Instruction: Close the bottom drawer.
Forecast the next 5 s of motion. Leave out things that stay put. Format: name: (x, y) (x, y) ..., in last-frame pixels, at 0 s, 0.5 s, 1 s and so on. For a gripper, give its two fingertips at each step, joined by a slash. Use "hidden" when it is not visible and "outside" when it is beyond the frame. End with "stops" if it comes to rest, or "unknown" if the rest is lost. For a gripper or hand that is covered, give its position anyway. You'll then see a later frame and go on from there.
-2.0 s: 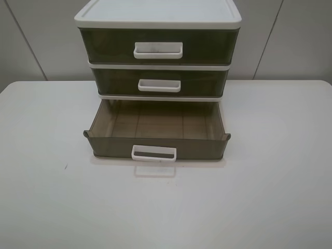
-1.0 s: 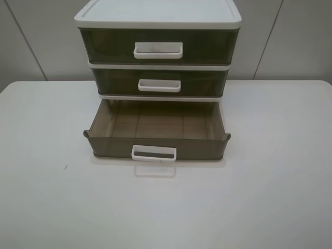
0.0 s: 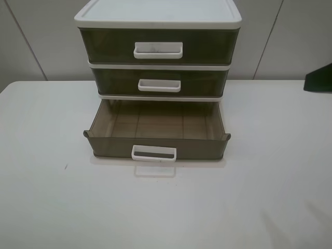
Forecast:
translucent olive drawer with white handle: (157, 129) (157, 129) (157, 129) (157, 129) (157, 128) (158, 127) (160, 122) (161, 120) (161, 117) (161, 115) (161, 113)
black robot gripper: (304, 89)/(307, 76) (207, 129)/(207, 118) (159, 158)/(158, 149) (153, 153)/(155, 147) (151, 150)/(154, 146) (153, 147)/(156, 144) (155, 137)/(159, 135) (153, 134)/(157, 133) (156, 128)/(159, 127) (158, 124)/(162, 123) (159, 121)/(162, 120)

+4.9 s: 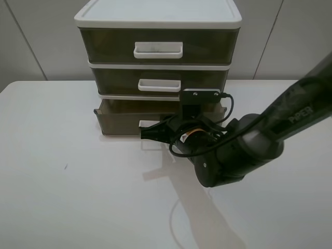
black robot gripper: (160, 121)/(163, 120) (155, 119)/(159, 118) (152, 118)/(156, 117) (150, 116)/(153, 115) (150, 112)/(154, 111) (149, 114)/(153, 113) (155, 117)/(165, 116) (192, 115)/(222, 108) (254, 96)/(278, 87) outside outside

